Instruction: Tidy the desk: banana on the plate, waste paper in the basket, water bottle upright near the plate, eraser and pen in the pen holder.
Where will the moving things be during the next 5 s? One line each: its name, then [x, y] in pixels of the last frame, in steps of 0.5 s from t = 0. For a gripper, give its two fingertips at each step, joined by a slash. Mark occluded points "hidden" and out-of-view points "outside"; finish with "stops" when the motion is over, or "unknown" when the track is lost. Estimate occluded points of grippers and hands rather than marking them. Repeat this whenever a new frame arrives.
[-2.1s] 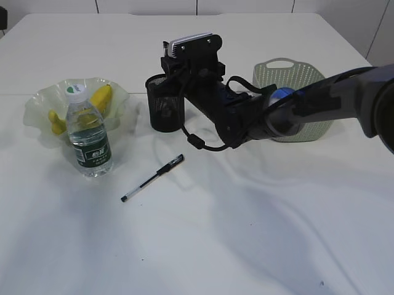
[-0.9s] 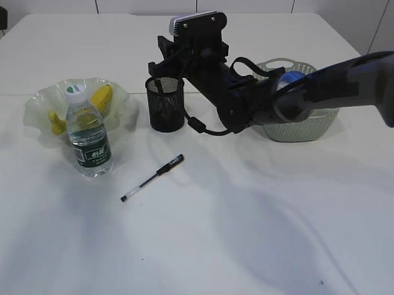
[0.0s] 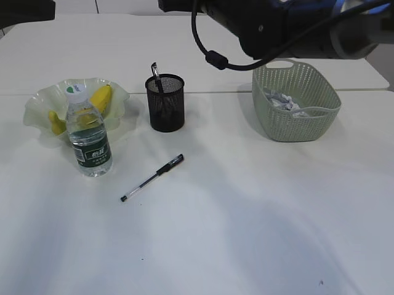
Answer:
robot's left gripper: [43, 0]/[49, 4] [54, 5]/[62, 7] [75, 28]/[82, 31] [119, 69]/[123, 71] [135, 65]/[138, 67] [128, 66]/[132, 69] [106, 39]/[112, 41] [89, 17]/[96, 17] [101, 12]/[107, 11] [117, 22]/[124, 21] [132, 10]/[139, 9]
robot's right gripper: outside outside outside [188, 3]/[188, 3] [188, 5]/[188, 5] stops

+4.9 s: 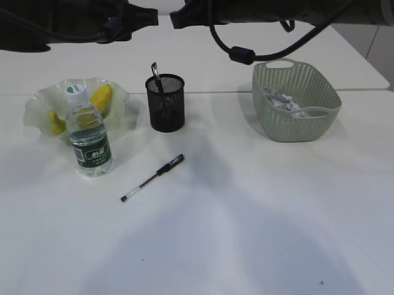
robot's left gripper: [125, 15]/[132, 15] [136, 28]/[141, 28] [141, 42]/[141, 42] [148, 60]/[148, 60] [153, 79]/[154, 79] [163, 97]/[163, 97] [158, 113]/[158, 113] [140, 131]/[140, 131] [138, 136]/[139, 136] [140, 133]/[140, 134] [142, 134]/[142, 135]
robot's right gripper: [188, 7]/[188, 7] [188, 7]/[188, 7] [188, 15]/[188, 15] [192, 15]/[192, 15] [203, 12]/[203, 12] [204, 11]/[204, 11] [204, 11]/[204, 11] [208, 11]/[208, 11] [218, 10]/[218, 10] [231, 14]/[231, 14] [238, 13]/[238, 13]

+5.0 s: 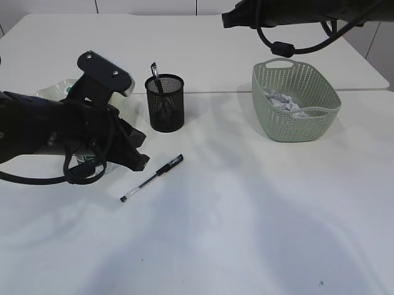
robot's left gripper: [142, 135]/[143, 135] [140, 141]/[140, 141] [137, 141]/[141, 145] [130, 144]/[144, 153] [124, 148]/[144, 161] [130, 153]/[152, 166] [147, 140]/[168, 152] [155, 140]/[175, 152] [156, 139]/[175, 151] [146, 160]/[166, 174] [145, 144]/[165, 156]
robot's right gripper: [238, 13]/[238, 13] [238, 19]/[238, 19] [237, 23]/[237, 23] [236, 24]/[236, 24] [236, 24]/[236, 24] [235, 23]/[235, 23] [235, 24]/[235, 24] [235, 24]/[235, 24] [235, 24]/[235, 24] [233, 29]/[233, 29] [232, 36]/[232, 36]

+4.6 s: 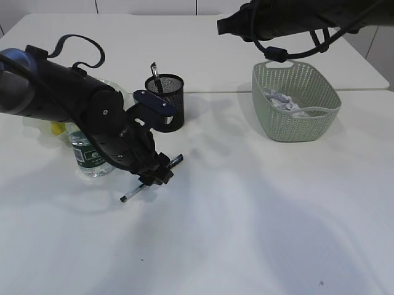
robot's left gripper: [146, 161]/[166, 174] [143, 143]/[164, 156] [132, 157]/[152, 170] [140, 167]/[159, 181] [148, 168]/[166, 181] [156, 158]/[174, 170] [161, 150]/[179, 162] [164, 153]/[182, 165] [165, 154]/[184, 165] [167, 157]/[182, 166] [164, 163]/[179, 172]
robot's right gripper: [233, 30]/[233, 30] [232, 36]/[232, 36] stops

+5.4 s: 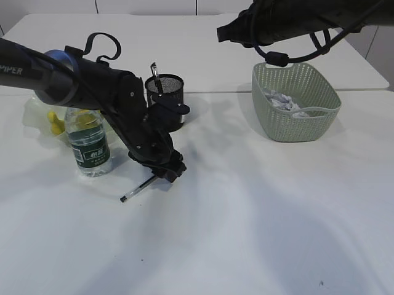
black-capped clear pen: [153, 178] [152, 179] [152, 180] [153, 179] [157, 168] [164, 146] [171, 111] [178, 76] [182, 49] [184, 36] [177, 27]
robot's left gripper: [161, 167]/[176, 177] [161, 172]/[171, 179] [161, 174]/[167, 178] [161, 174]/[163, 175] [167, 164]/[168, 166] [173, 136]/[175, 137] [180, 98]/[182, 99] [185, 65]/[187, 66] [187, 33]/[189, 34] [187, 28]/[189, 30] [182, 14]/[185, 15]

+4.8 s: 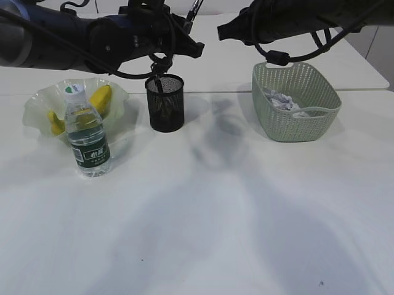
black-capped clear pen: [184, 30] [164, 22] [164, 25] [166, 31] [167, 38] [167, 46] [167, 57] [168, 61] [169, 69] [171, 73] [171, 83]
robot's left gripper: [187, 18]/[189, 19] [167, 6]/[170, 7] [167, 12]/[170, 12] [166, 18]/[169, 18] [167, 28]/[170, 28] [169, 41]/[172, 41] [167, 51]/[169, 51] [170, 54]/[172, 55] [171, 62]/[174, 63] [177, 67]/[179, 67] [175, 66]/[181, 68]
robot's right gripper: [233, 35]/[233, 35] [233, 35]/[233, 35] [233, 34]/[233, 34] [234, 30]/[234, 30] [235, 29]/[235, 29] stops

